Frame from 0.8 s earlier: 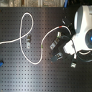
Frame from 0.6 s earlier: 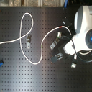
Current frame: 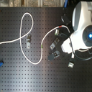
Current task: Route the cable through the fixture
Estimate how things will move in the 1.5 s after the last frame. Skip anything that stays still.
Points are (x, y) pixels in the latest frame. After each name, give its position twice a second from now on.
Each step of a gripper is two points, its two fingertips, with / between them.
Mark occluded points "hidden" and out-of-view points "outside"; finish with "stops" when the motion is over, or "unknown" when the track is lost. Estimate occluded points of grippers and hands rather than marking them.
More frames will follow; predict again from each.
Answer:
robot's right gripper: (71, 41)/(72, 41) (73, 40)/(74, 40) (75, 39)/(76, 38) (73, 38)/(74, 38)

